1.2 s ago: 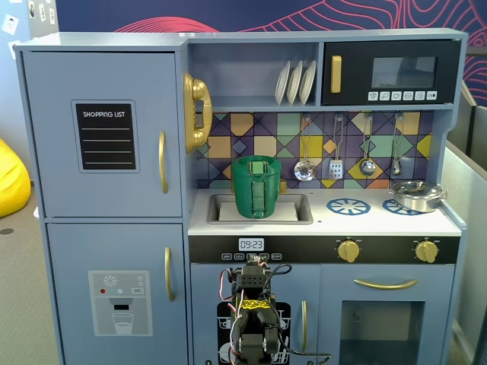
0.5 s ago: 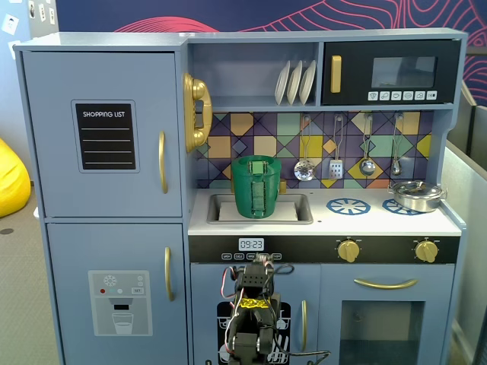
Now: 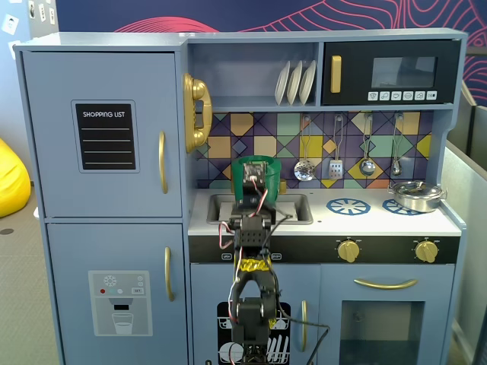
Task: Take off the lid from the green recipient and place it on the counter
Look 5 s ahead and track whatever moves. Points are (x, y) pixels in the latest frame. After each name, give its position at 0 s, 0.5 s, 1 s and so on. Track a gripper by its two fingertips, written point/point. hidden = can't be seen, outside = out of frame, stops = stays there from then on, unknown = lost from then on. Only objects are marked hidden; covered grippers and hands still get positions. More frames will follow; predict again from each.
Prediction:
green round lid: (256, 165) (256, 165) (256, 165) (256, 165) (256, 165) (257, 163) (276, 154) (329, 155) (338, 182) (345, 203) (345, 212)
robot gripper: (252, 193)/(258, 193) (248, 172)/(264, 171) (250, 165)/(272, 165) (251, 164)/(271, 164) (251, 164)/(269, 164) (250, 163)/(265, 163) (267, 155)/(282, 155) (315, 158)/(330, 159) (324, 185)/(338, 186) (331, 203)/(345, 205) (334, 208)/(350, 209)

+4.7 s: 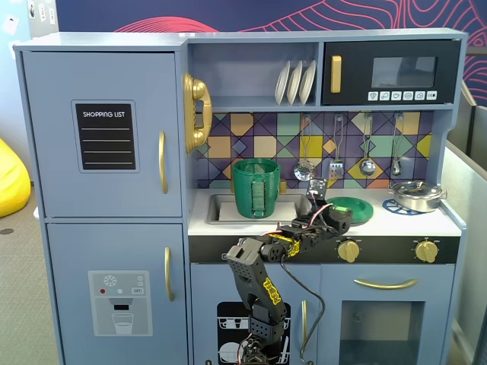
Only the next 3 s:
robot gripper: (334, 210)/(348, 212) (333, 208)/(351, 207) (303, 228)/(316, 227) (272, 248)/(282, 248) (253, 266)/(259, 266) (253, 286)/(257, 286) (253, 283)/(258, 283)

